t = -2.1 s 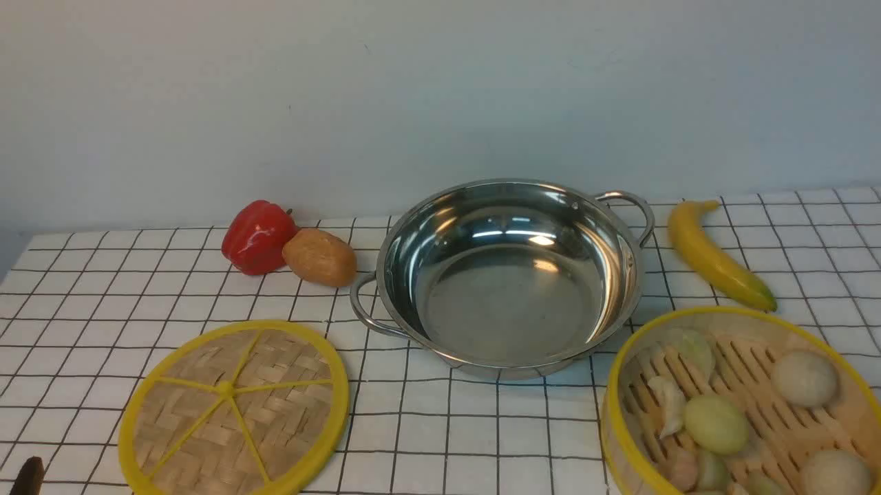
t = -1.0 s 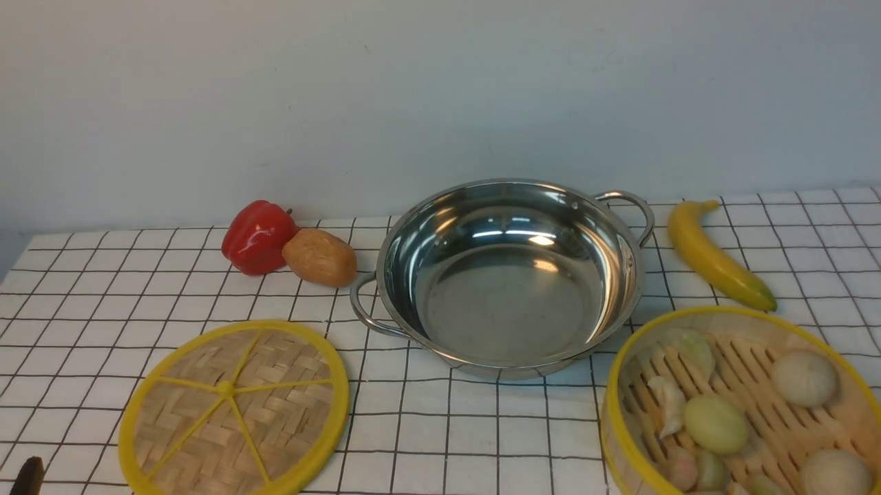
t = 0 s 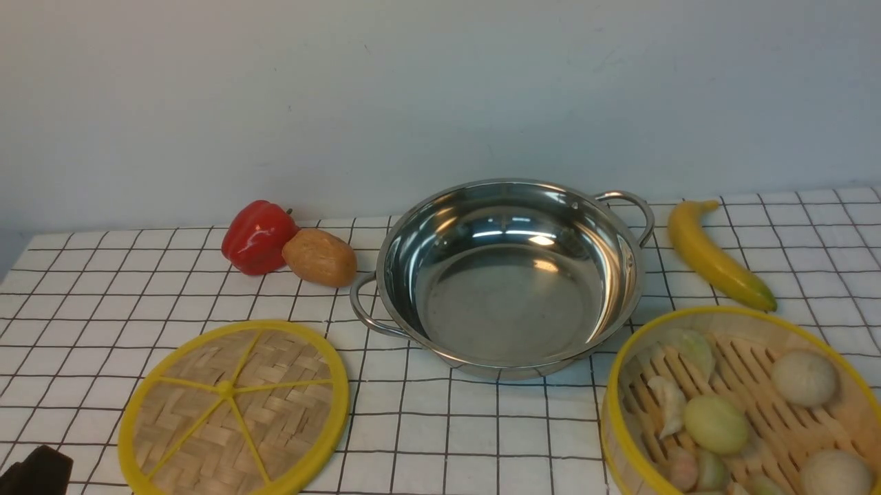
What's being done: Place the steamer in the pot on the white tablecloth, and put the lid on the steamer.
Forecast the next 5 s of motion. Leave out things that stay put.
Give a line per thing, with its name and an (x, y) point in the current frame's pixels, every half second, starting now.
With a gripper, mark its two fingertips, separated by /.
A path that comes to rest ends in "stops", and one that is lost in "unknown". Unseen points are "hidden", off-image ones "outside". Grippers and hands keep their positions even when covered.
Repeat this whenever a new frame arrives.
yellow-rimmed bamboo steamer: (747, 426) (747, 426) (747, 426) (747, 426) (749, 429) (758, 430) (777, 389) (708, 244) (549, 216) (513, 266) (507, 275)
robot's left gripper: (35, 472)/(59, 459) outside outside/(8, 311) (112, 431)/(147, 431) (125, 435)/(158, 435) (125, 435)/(158, 435) (125, 434)/(158, 435) (125, 434)/(158, 435) (125, 434)/(158, 435) (128, 434)/(161, 434) (129, 426)/(162, 426)
robot's right gripper: outside outside outside outside (870, 426)/outside outside outside (853, 208)/(866, 209) (613, 181)/(622, 181) (600, 255)/(609, 255) (591, 258)/(607, 259)

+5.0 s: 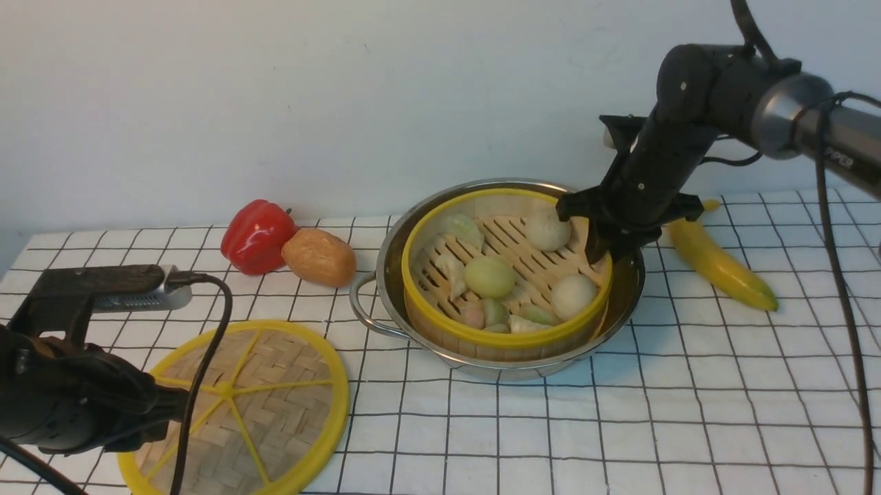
yellow-rimmed woven lid: (233, 410) (233, 410) (233, 410) (233, 410) (233, 373) (292, 225) (470, 229) (496, 246) (505, 256) stops
robot's left gripper: (129, 426)/(162, 426) (148, 387)/(180, 387) (202, 363)/(228, 362) (213, 382)/(239, 382) (213, 379)/(227, 380) (278, 176)/(292, 180) (471, 188)/(482, 196) (491, 212)/(501, 220) (507, 215)/(518, 222) (507, 224)/(518, 231) (503, 223)/(514, 230)
robot's right gripper: (591, 258)/(607, 259) (570, 176)/(615, 178) outside outside outside outside outside outside stops

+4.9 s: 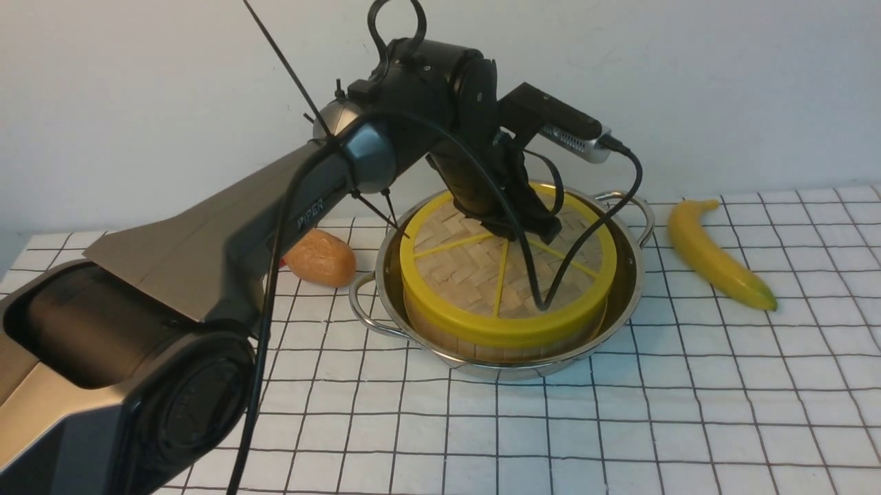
robot's left gripper: (503, 223)/(514, 230) (487, 199)/(528, 228) outside outside (247, 251)/(247, 251) (198, 248)/(200, 250) (59, 416)/(66, 417) (30, 483)/(41, 484) (26, 488)/(43, 489) stops

